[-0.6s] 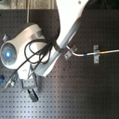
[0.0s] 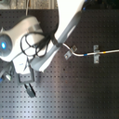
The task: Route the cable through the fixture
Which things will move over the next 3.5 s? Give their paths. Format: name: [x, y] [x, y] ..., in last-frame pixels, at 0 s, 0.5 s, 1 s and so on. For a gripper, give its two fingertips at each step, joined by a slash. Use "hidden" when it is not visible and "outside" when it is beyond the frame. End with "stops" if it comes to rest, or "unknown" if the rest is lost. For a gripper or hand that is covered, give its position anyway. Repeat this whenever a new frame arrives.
robot's right gripper: [30, 51]/[30, 50] [31, 48]/[31, 46] [30, 47]/[30, 46] [30, 46]/[30, 45] [31, 49]/[31, 48] [29, 48]/[30, 47] [28, 47]/[28, 46] [30, 46]/[30, 46]

